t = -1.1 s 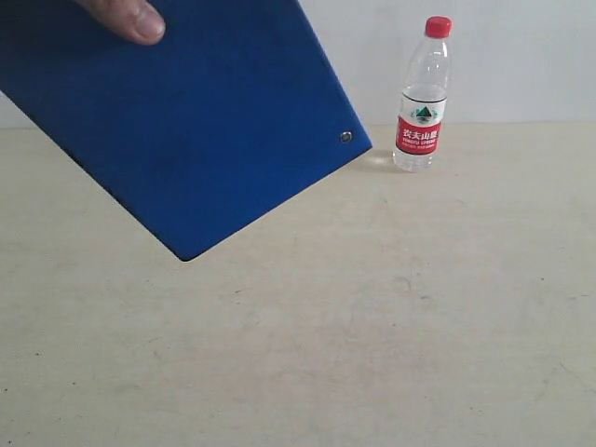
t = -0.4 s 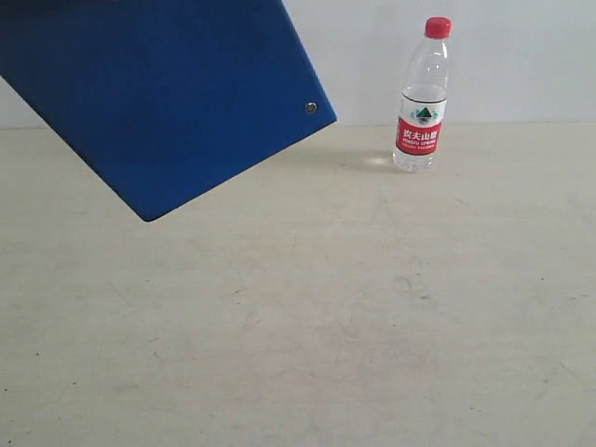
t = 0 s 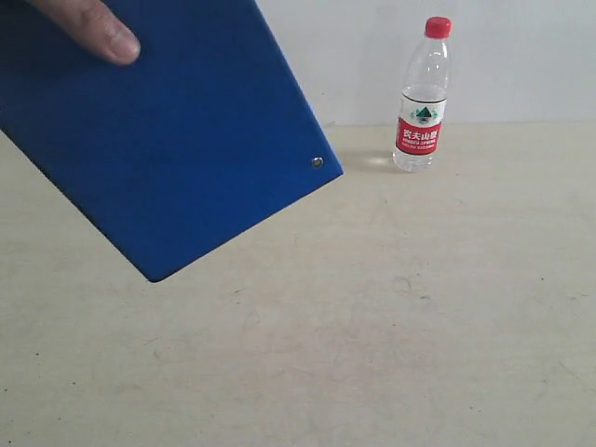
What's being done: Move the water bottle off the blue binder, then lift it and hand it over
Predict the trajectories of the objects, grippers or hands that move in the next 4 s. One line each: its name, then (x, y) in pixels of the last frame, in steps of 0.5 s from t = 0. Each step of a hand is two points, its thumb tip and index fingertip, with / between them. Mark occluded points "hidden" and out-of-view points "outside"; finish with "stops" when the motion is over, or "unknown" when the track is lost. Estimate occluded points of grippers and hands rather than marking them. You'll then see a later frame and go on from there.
blue binder: (151, 93) (175, 127) (82, 274) (117, 108) (135, 78) (143, 138) (157, 180) (192, 151) (198, 129)
human hand: (132, 55)/(114, 91) (128, 52)/(118, 109) (2, 198)/(9, 261) outside outside outside (97, 115)/(96, 179) (160, 106)/(145, 165) (166, 84)/(149, 154)

